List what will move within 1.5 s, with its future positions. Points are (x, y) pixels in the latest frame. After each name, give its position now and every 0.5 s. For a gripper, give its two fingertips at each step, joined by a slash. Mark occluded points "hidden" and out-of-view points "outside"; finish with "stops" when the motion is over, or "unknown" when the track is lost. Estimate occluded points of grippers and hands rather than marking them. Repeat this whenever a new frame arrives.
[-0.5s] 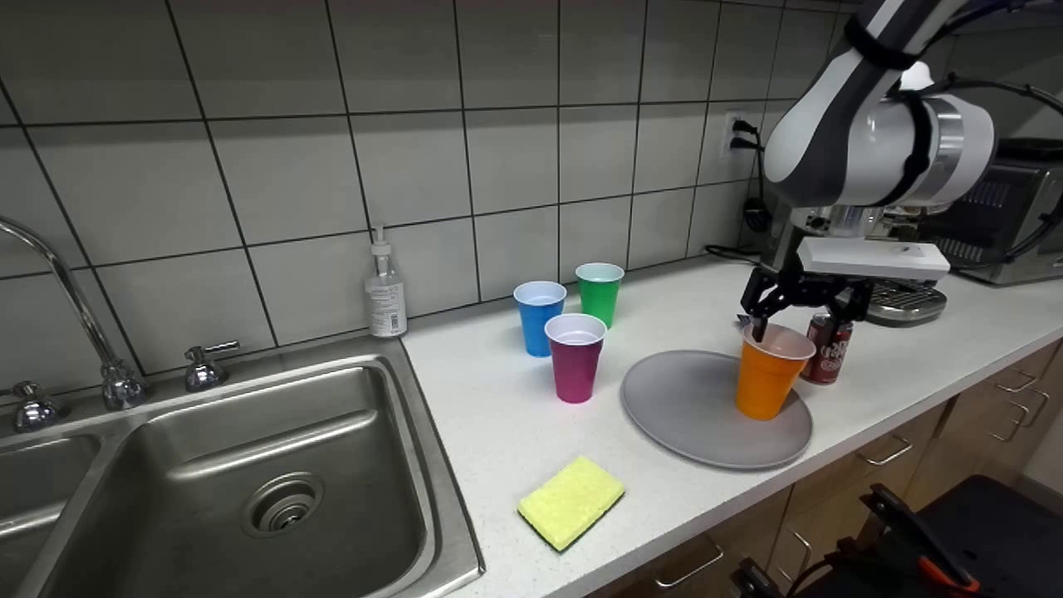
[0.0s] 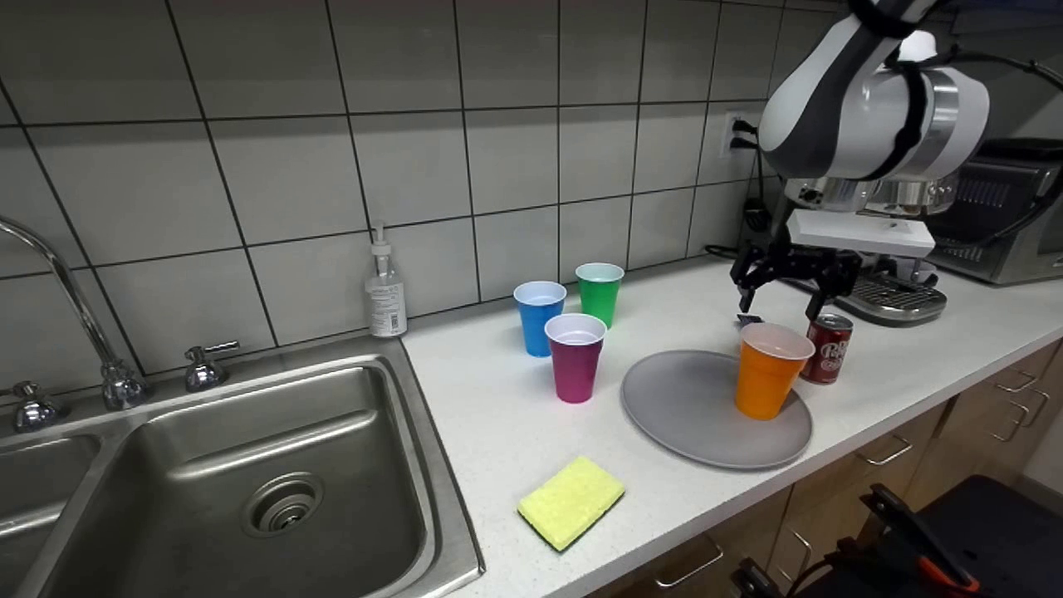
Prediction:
gripper: (807, 316)/(747, 311) (774, 293)/(716, 285) (747, 290)/(692, 282) (714, 289)/(663, 281)

